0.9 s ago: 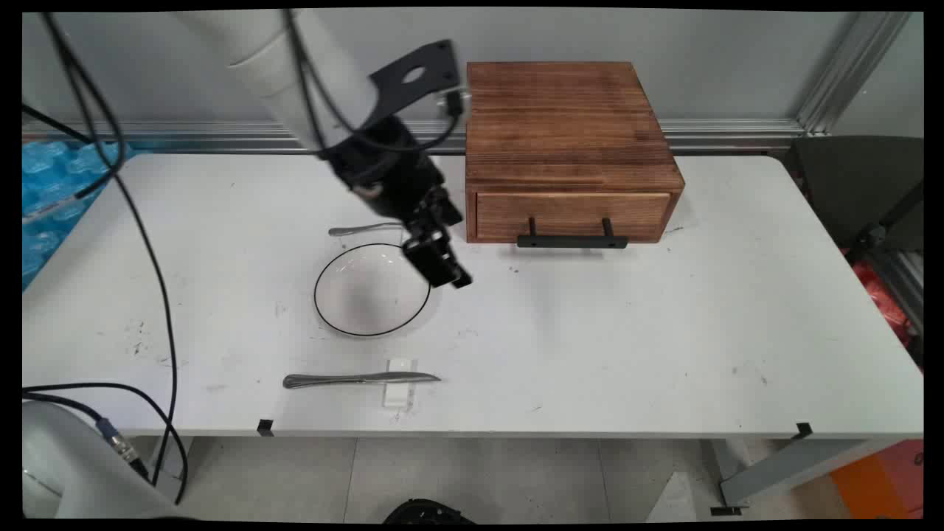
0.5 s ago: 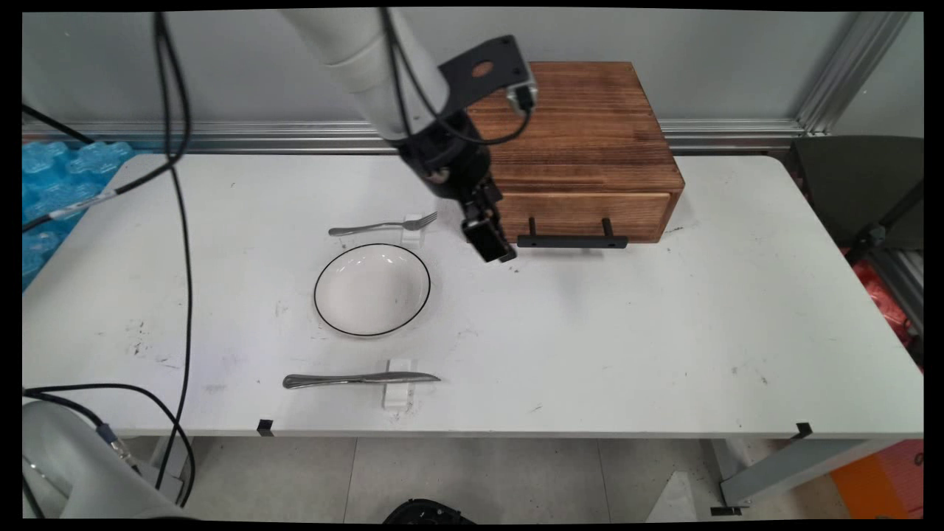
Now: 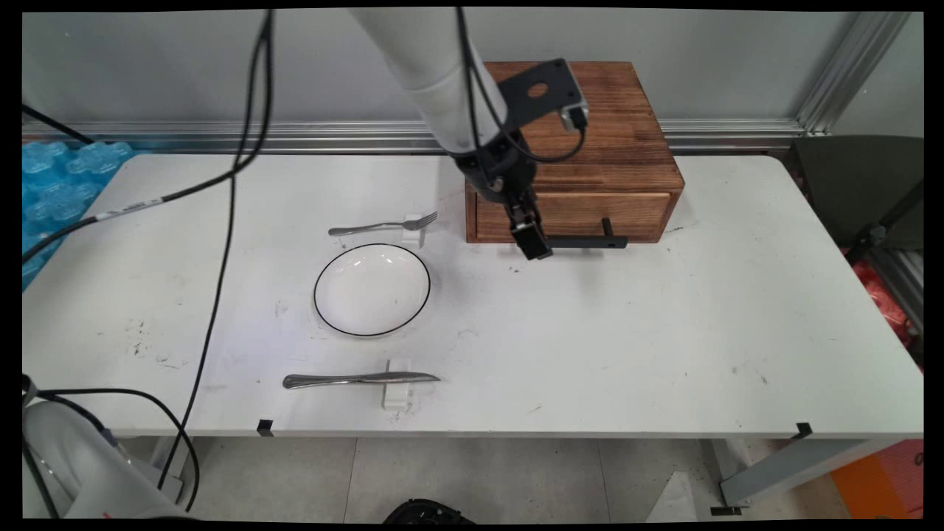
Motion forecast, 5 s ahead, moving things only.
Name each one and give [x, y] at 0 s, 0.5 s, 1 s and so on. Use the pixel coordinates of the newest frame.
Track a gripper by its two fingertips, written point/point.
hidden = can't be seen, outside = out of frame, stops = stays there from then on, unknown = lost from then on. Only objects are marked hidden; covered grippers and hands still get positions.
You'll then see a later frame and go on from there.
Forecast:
wooden drawer with black handle: [562, 159] [562, 159] [562, 159] [562, 159] [562, 159] [563, 162] [564, 171] [567, 184] [569, 197] [572, 211] [576, 230]
black robot gripper: [543, 257]/[531, 202] [563, 265]/[552, 212] [570, 272]/[560, 221] [573, 281]/[563, 231] [574, 289]/[565, 239] [575, 298]/[566, 246] [576, 311]/[567, 257] [581, 331]/[571, 274] [585, 351]/[575, 290] [589, 376]/[579, 309] [592, 408]/[582, 336]

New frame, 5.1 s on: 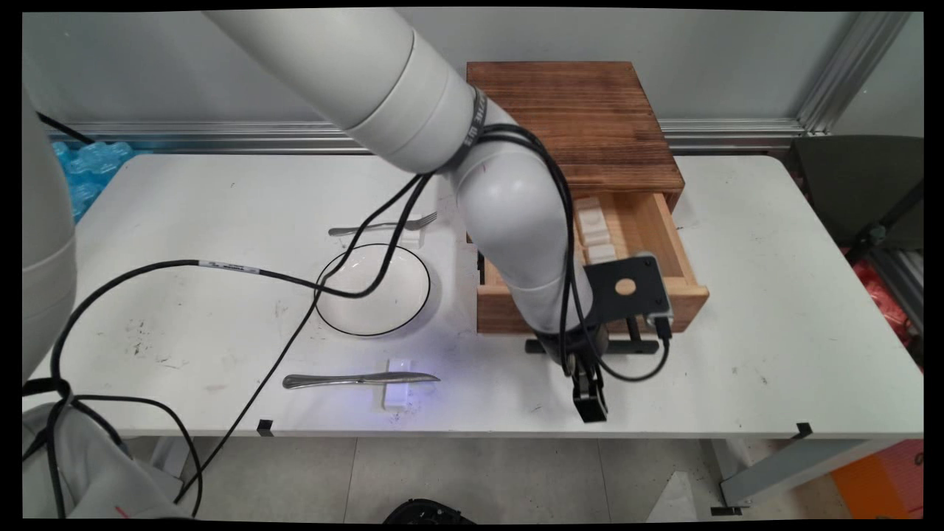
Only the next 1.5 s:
wooden drawer with black handle: [577, 236] [581, 255] [584, 270] [586, 280]
black robot gripper: [593, 417]/[583, 344] [597, 451]/[585, 370] [599, 475]/[587, 391] [600, 491]/[588, 404]

